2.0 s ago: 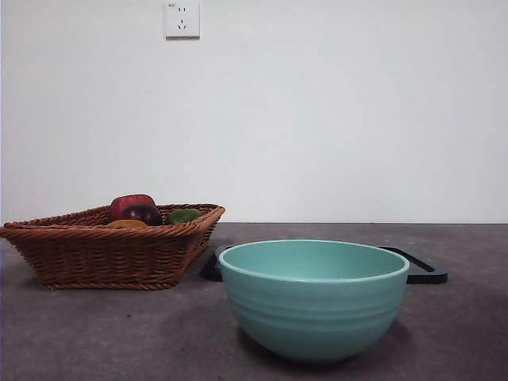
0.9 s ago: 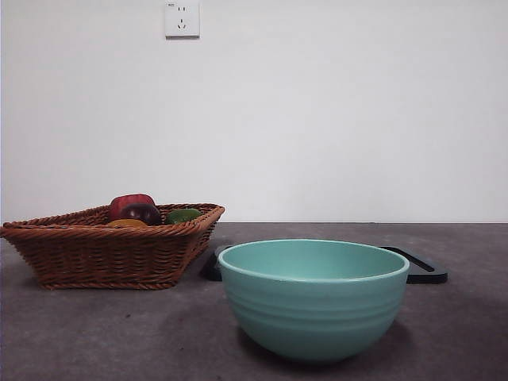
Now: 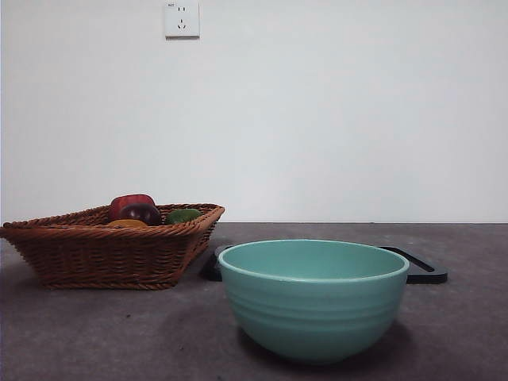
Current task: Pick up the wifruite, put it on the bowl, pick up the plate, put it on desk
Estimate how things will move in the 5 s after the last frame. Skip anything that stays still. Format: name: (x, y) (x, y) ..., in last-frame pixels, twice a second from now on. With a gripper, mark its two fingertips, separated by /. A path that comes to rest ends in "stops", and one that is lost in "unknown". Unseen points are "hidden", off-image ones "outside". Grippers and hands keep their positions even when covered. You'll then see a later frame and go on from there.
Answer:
orange fruit: (125, 240) (125, 240) (125, 240) (125, 240) (125, 240) (125, 240) (125, 240) (125, 240) (124, 240) (120, 174) (161, 71)
left gripper: outside outside outside outside outside outside (30, 133)/(113, 109) (82, 227)/(156, 224) (95, 245)/(149, 242) (97, 175)/(149, 180) (127, 73)/(197, 75)

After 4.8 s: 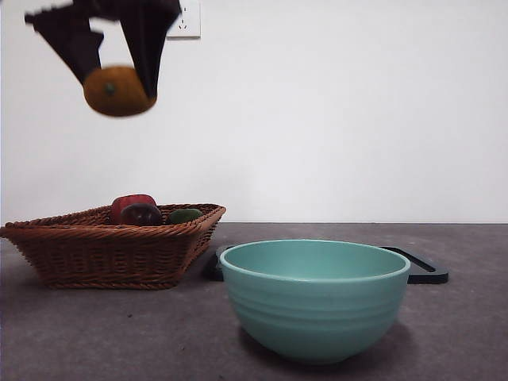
orange fruit: (120, 91) (231, 40) (311, 180) (324, 301) stops
left gripper: (89, 90)/(152, 97) (192, 46)/(273, 41) (274, 181)/(362, 190) (289, 303)/(371, 309) (282, 277)/(390, 288) (277, 257)/(402, 272) outside outside outside outside outside

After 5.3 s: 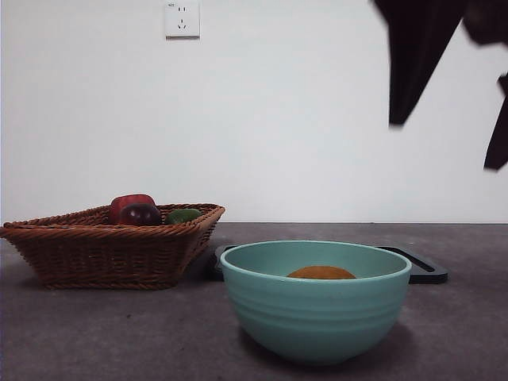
orange fruit: (321, 302) (321, 302) (314, 302) hidden hidden (314, 241) hidden hidden hidden hidden hidden
teal bowl: (316, 302) (316, 302) (316, 302) (308, 264) (308, 242) (314, 240) (318, 241) stops
right gripper: (395, 125)/(491, 169) (357, 257)/(455, 267) (359, 282)/(406, 281) (359, 251)/(374, 249) (357, 233)/(369, 232) (353, 235)/(362, 235) (345, 199)/(384, 209) (366, 61)/(437, 72) outside outside outside

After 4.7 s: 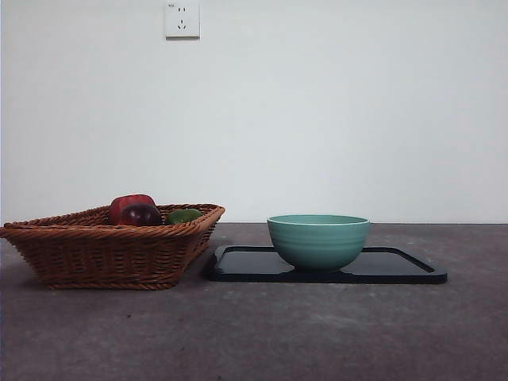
orange fruit: hidden hidden hidden hidden hidden hidden (314, 240) (317, 235) (310, 132) (274, 53) (154, 56)
left gripper: outside outside (183, 17)/(274, 0) (233, 148)/(319, 136) (266, 187)/(341, 174) (288, 219)/(356, 210) (288, 239)/(349, 232) (295, 233)/(341, 232) (287, 136)/(336, 133) (249, 59)/(303, 52) (124, 58)/(187, 60)

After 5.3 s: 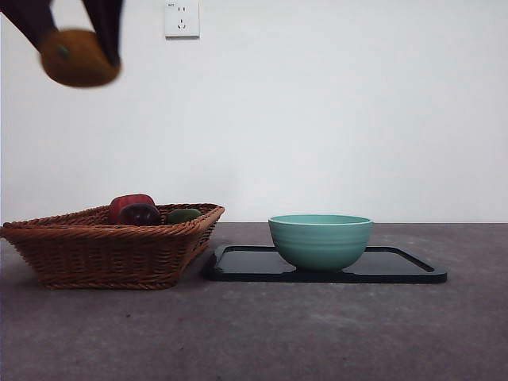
orange fruit: (80, 58) (130, 189) (130, 242) stops
teal bowl: (321, 242) (321, 242) (321, 242) (321, 242) (321, 242) (321, 242) (321, 242) (321, 242) (321, 242) (321, 242) (334, 207)
left gripper: (48, 57)/(117, 65) (108, 189)/(159, 196) (101, 239)/(157, 241) (85, 188)/(163, 183) (70, 44)/(145, 20) outside outside outside outside outside outside
right gripper: outside outside outside outside outside outside outside (354, 107)/(440, 134) (353, 161)/(414, 180) (351, 226)/(383, 236) (370, 198)/(381, 199)

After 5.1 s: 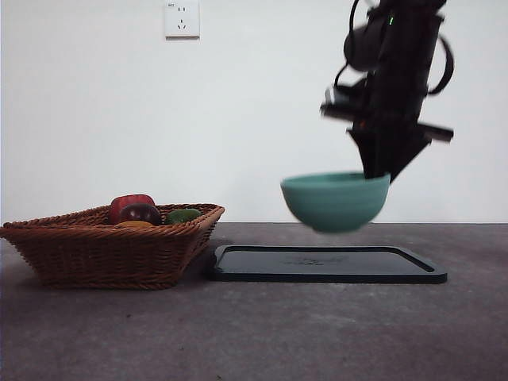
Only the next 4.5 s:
teal bowl: (336, 202) (343, 191) (328, 238) (331, 288) (330, 293) (327, 298) stops
right gripper: (373, 193)/(382, 192) (385, 184)/(398, 182) (374, 227)/(389, 223) (378, 280)/(395, 273) (365, 225)/(416, 238) (348, 158)/(437, 195) outside outside outside outside

